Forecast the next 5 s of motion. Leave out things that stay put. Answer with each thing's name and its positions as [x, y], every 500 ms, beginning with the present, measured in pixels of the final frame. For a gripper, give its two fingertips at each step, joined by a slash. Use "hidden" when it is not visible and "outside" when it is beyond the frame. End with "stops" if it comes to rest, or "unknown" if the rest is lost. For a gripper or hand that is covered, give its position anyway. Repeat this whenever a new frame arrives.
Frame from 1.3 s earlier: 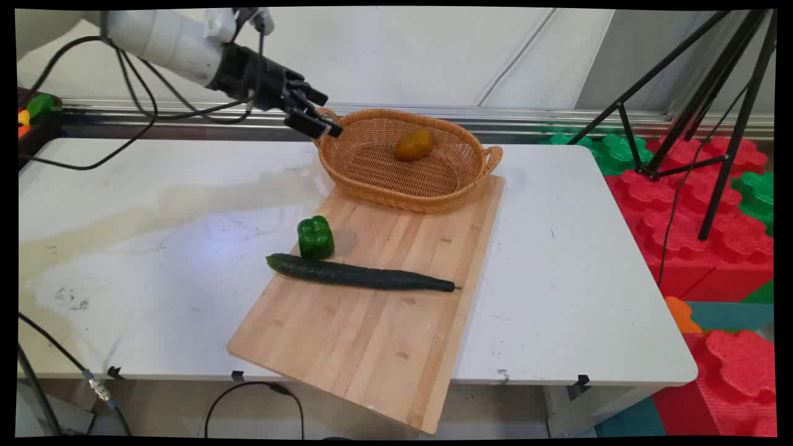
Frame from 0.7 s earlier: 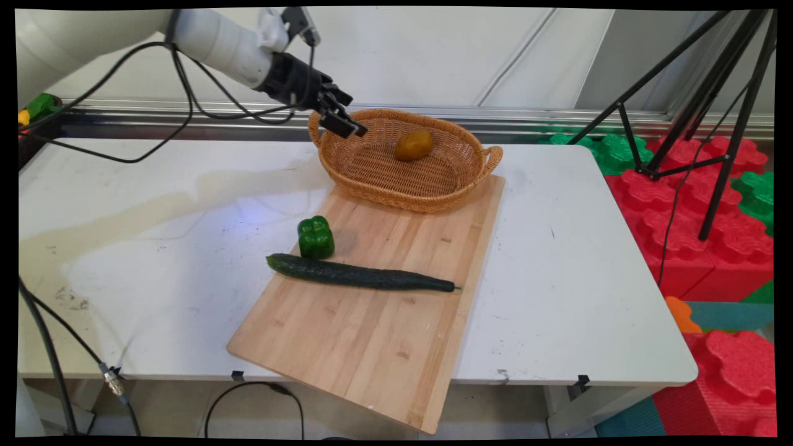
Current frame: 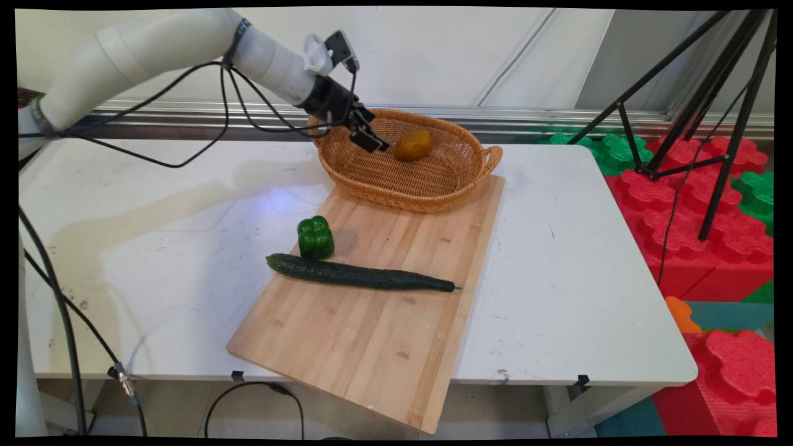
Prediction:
yellow-orange mango: [414, 146] [414, 146] [414, 146] [415, 145] [415, 143] [408, 137] [394, 133] [377, 131] [368, 150] [368, 181] [376, 211]
black robot gripper: [387, 147]/[373, 118] [401, 156]/[390, 125] [409, 157]/[399, 127] [414, 153]/[406, 131] [414, 150]/[407, 133] [407, 145]/[400, 127] [392, 141]/[385, 121] [373, 138]/[367, 117] [361, 158]/[356, 134] [361, 189]/[358, 163] [370, 219]/[368, 195]

